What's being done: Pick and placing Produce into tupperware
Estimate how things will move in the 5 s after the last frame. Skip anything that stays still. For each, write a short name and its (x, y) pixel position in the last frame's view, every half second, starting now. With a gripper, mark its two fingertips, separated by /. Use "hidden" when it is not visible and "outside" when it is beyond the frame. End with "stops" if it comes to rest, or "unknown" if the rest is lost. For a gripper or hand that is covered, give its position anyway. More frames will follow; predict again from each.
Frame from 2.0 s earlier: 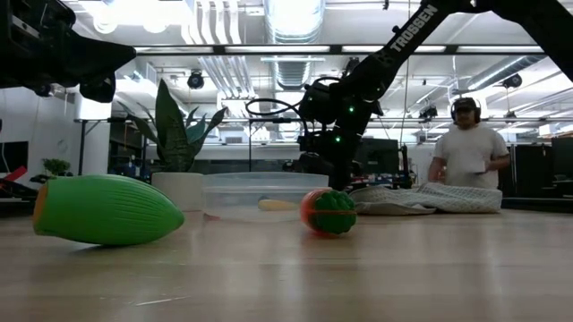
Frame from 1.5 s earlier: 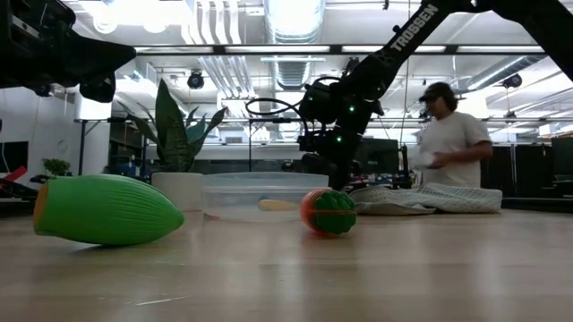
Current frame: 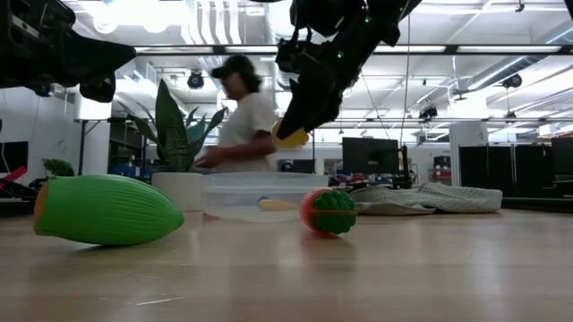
yellow toy lemon: (290, 134) (286, 169) (290, 194) (292, 196) (294, 197) stops
robot's right gripper: (280, 137)/(286, 141) (275, 173)/(280, 174) (278, 191)/(283, 192) (277, 191)/(283, 192) (273, 162)/(279, 166) (288, 36)/(285, 53) outside (336, 6)/(318, 34) (314, 48)/(320, 72) (338, 114)/(357, 127) (298, 131)/(327, 149)

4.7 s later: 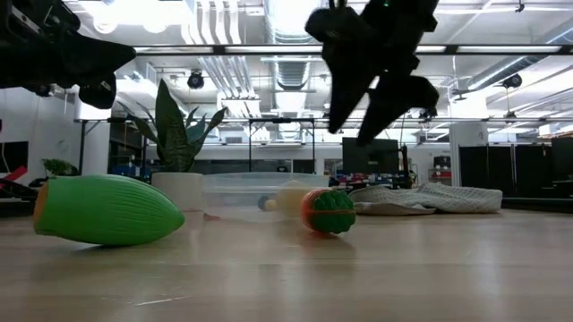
orange toy carrot with green top: (328, 211) (328, 211) (328, 211) (328, 211) (328, 211) (329, 211) (333, 211) (338, 211) (316, 189) (295, 167) (282, 154)
robot's left gripper: (133, 60)/(133, 60) (133, 57)/(133, 57) (134, 59)/(134, 59) (134, 59)/(134, 59) (134, 56)/(134, 56) (130, 53)/(130, 53) (130, 52)/(130, 52) (130, 52)/(130, 52) (130, 49)/(130, 49) stops
robot's right gripper: (335, 133)/(359, 144) (281, 114)/(310, 130) (269, 21)/(300, 45) (292, 93)/(329, 112) (295, 149)/(338, 163) (297, 192)/(340, 200) (302, 220)/(344, 225) (305, 224)/(342, 227) (315, 229)/(342, 229) (290, 205)/(317, 208) (238, 134)/(265, 143)

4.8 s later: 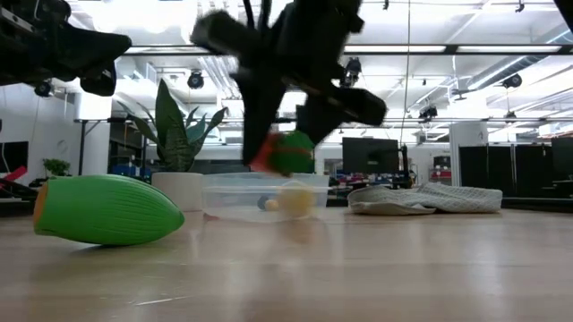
orange toy carrot with green top: (282, 154) (282, 155) (282, 157) (287, 169) (290, 189) (292, 199) stops
robot's right gripper: (255, 164)/(283, 172) (236, 120)/(257, 128) (265, 146)/(281, 149) (281, 183)/(294, 183) (275, 183)/(291, 183) (258, 154)/(270, 155) (263, 160)/(275, 164) (259, 179)/(271, 182) (255, 176)/(266, 181) (257, 168)/(270, 174) (258, 169)/(270, 175)

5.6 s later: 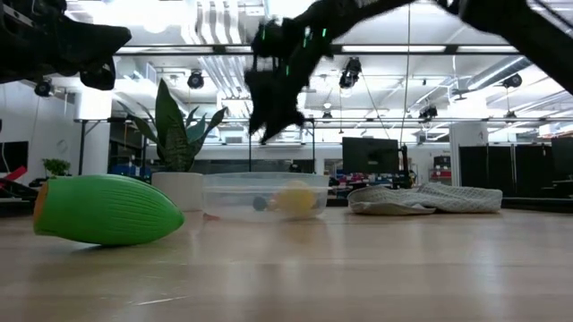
robot's left gripper: (130, 40)/(130, 40) (130, 41)/(130, 41) (132, 38)/(132, 38) (132, 39)/(132, 39) (133, 39)/(133, 39) (137, 42)/(136, 41) (163, 74)/(149, 65) (160, 150)/(147, 143) (140, 188)/(122, 185) (142, 210)/(125, 211) (145, 221)/(129, 223)
robot's right gripper: (249, 135)/(259, 143) outside/(285, 2) outside (446, 10)/(436, 20) (459, 37)/(451, 44) (447, 61)/(442, 67) stops

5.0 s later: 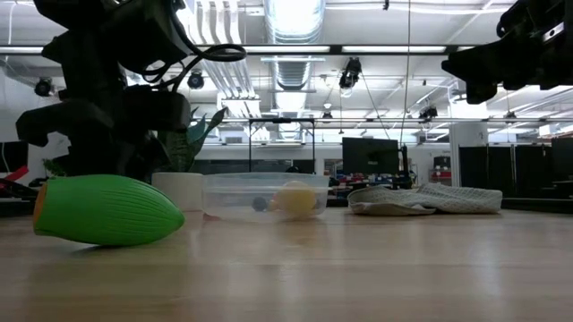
small pink toy fruit: hidden hidden hidden (193, 157) (232, 157) (239, 184) (241, 198) stops
robot's left gripper: (145, 221)/(129, 223) (143, 222)/(130, 224) (141, 220)/(137, 221) (185, 170)/(182, 170) (247, 148)/(246, 148) (245, 190)/(244, 192) (248, 180)/(245, 185) (188, 114)/(189, 104) (171, 66)/(205, 14) (101, 52)/(142, 14) (118, 108)/(149, 99)

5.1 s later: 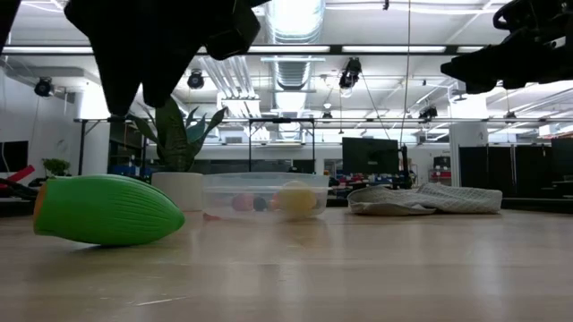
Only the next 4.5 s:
green toy corn cob: (107, 210) (107, 210) (114, 210) (144, 209) (136, 210) (132, 208) (148, 206) (162, 166) (213, 154) (253, 145)
robot's left gripper: (123, 110)/(152, 101) (135, 131)/(164, 120) (106, 185)/(136, 180) (103, 237)/(141, 234) (106, 247)/(145, 246) (116, 248)/(142, 249) (136, 235)/(163, 233) (143, 190)/(168, 186) (206, 149)/(229, 143) (249, 162)/(268, 159)

